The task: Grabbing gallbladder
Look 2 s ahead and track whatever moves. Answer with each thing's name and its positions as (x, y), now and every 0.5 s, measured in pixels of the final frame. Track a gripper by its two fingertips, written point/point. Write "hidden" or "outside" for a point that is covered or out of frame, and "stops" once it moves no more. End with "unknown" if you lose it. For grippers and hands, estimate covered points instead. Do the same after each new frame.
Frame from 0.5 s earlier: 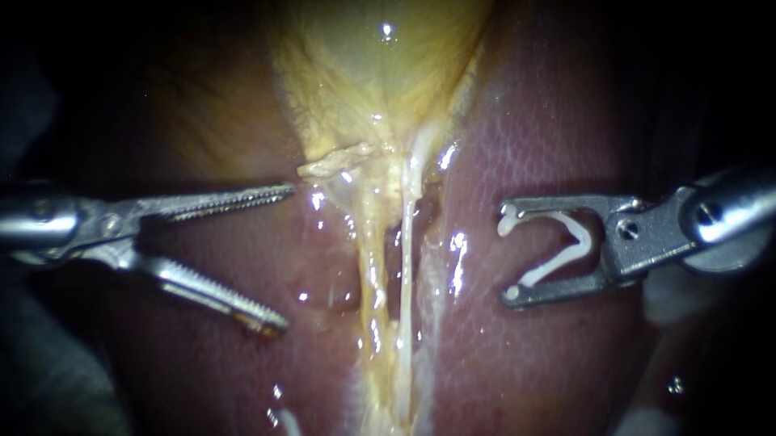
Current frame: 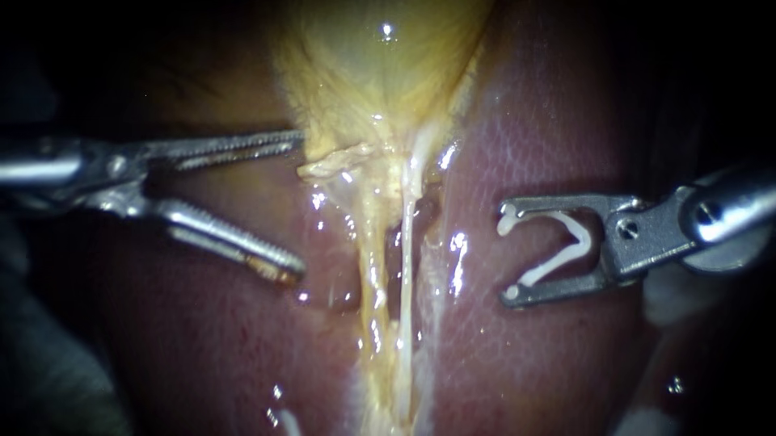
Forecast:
left gripper: (301, 140)/(302, 274) (341, 107)/(346, 224) (356, 133)/(360, 203) (354, 135)/(354, 173) (352, 136)/(349, 149)

